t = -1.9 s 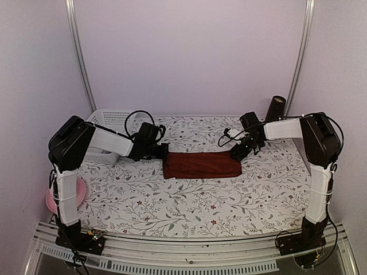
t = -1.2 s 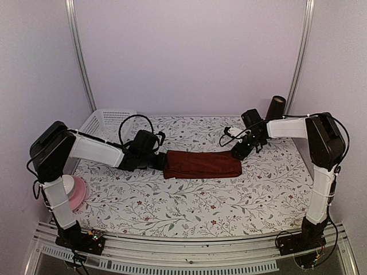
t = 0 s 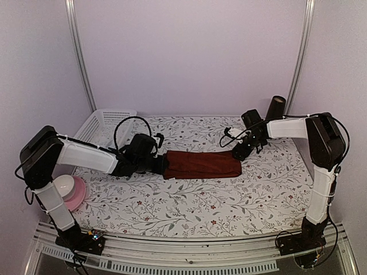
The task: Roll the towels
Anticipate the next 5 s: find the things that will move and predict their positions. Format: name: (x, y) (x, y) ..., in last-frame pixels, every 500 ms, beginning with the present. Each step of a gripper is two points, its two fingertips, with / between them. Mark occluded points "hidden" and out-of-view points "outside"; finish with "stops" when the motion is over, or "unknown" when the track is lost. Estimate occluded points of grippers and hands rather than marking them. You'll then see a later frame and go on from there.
robot's left gripper: (162, 162)/(169, 164) (165, 166)/(171, 166) (166, 167)/(172, 168) (169, 165)/(171, 165) (170, 165)/(170, 165) (166, 169)/(167, 169) (165, 173)/(165, 173) (167, 174)/(167, 174) (169, 172)/(169, 172) stops
robot's right gripper: (233, 157)/(243, 145) (234, 156)/(243, 144) (234, 156)/(243, 144) (234, 156)/(243, 144) (234, 156)/(243, 144) (234, 156)/(243, 145) (234, 162)/(241, 149) (236, 168)/(240, 153) (234, 175)/(237, 159) (235, 172)/(236, 161) (237, 173)/(237, 172)

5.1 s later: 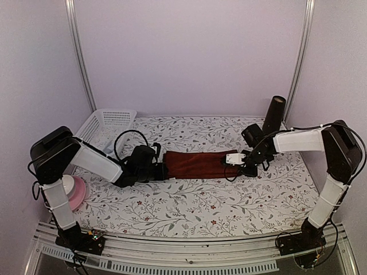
robot's left gripper: (167, 170)/(167, 170) (167, 169)/(167, 169) (163, 168)/(168, 168) (166, 146)/(175, 146) (168, 154)/(176, 155) (170, 152)/(175, 152) (168, 151)/(174, 152) (172, 155)/(173, 155) (171, 154)/(171, 154) (169, 151)/(170, 151) (161, 144)/(169, 145)
robot's right gripper: (238, 173)/(238, 173) (239, 178)/(239, 178) (239, 188)/(237, 177) (236, 174)/(236, 159) (236, 169)/(238, 157) (235, 170)/(239, 159) (235, 169)/(238, 159) (235, 169)/(239, 159) (234, 173)/(238, 163) (234, 173)/(238, 163) (235, 169)/(238, 158)

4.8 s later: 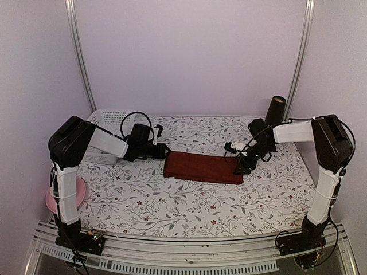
dark red towel: (204, 168) (204, 168) (204, 168) (204, 166) (205, 160) (205, 156) (204, 156) (204, 156) (196, 164) (184, 174) (181, 178)
robot's left gripper: (162, 150)/(169, 151) (174, 144)/(177, 145) (178, 163)/(178, 163) (176, 169)/(176, 169) (180, 150)/(183, 150) (165, 140)/(175, 143) (184, 144)/(198, 150) (204, 163)/(213, 169) (189, 181)/(197, 186) (167, 177)/(182, 188) (164, 144)/(168, 145)
robot's right gripper: (235, 173)/(238, 163) (234, 161)/(236, 155) (236, 161)/(238, 157) (237, 162)/(242, 155) (239, 153)/(245, 141) (240, 154)/(247, 142) (245, 152)/(256, 137) (255, 145)/(268, 132) (254, 145)/(267, 133) (245, 150)/(257, 135) (246, 151)/(258, 136)

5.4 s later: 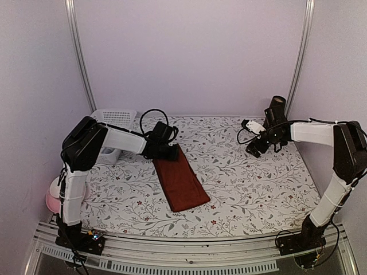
dark red towel: (181, 178) (183, 170) (183, 170) (183, 170) (183, 170) (183, 170) (183, 170) (183, 170) (194, 167) (208, 163) (212, 162)
robot's left gripper: (174, 153)/(176, 153) (189, 145)/(196, 148) (162, 119)/(180, 129) (159, 162)/(168, 186) (150, 164)/(161, 188) (149, 165)/(162, 189) (153, 166)/(165, 190) (158, 169)/(169, 193) (171, 182)/(175, 201) (193, 185)/(193, 198) (201, 180)/(200, 191)
robot's right gripper: (247, 151)/(258, 136) (248, 150)/(259, 136) (248, 155)/(258, 138) (239, 160)/(245, 139) (218, 178)/(222, 157) (211, 172)/(220, 151) (196, 148)/(207, 129) (194, 159)/(204, 142) (200, 163)/(210, 146) (224, 156)/(231, 139) (232, 150)/(239, 130)

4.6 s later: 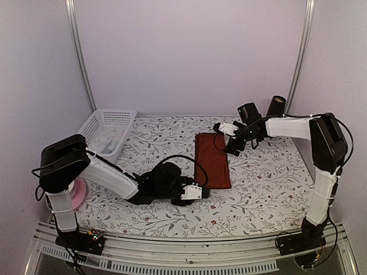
robot's left gripper: (198, 184)/(197, 196) (200, 183)/(199, 191) (201, 188)/(201, 188) (201, 186)/(201, 186) (205, 181)/(205, 181) (204, 182)/(204, 182) (199, 181)/(199, 197) (203, 185)/(202, 201) (203, 194)/(203, 194) (198, 189)/(198, 191) (198, 187)/(198, 190)
robot's right gripper: (225, 151)/(231, 133) (237, 158)/(243, 137) (244, 180)/(244, 155) (233, 205)/(228, 183) (230, 192)/(228, 177) (229, 185)/(229, 184) (230, 185)/(230, 185) (233, 193)/(233, 192) (236, 191)/(235, 190) (236, 191)/(235, 190) (238, 192)/(235, 184)

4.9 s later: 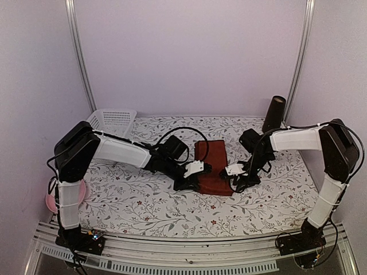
robot's left gripper: (199, 186)/(199, 189) (198, 188)/(198, 190) (197, 186)/(198, 187) (197, 185)/(198, 188) (194, 179)/(197, 191) (195, 179)/(195, 196) (196, 182)/(194, 195) (204, 180)/(201, 191) (204, 185)/(203, 191) (206, 189)/(206, 189) (207, 191)/(207, 191)
robot's right gripper: (237, 191)/(235, 185) (237, 187)/(234, 177) (228, 191)/(228, 189) (225, 189)/(225, 188) (225, 190)/(225, 189) (226, 188)/(226, 187) (225, 187)/(225, 186) (226, 187)/(225, 186) (226, 186)/(226, 185) (230, 182)/(229, 178) (238, 189)/(235, 176)

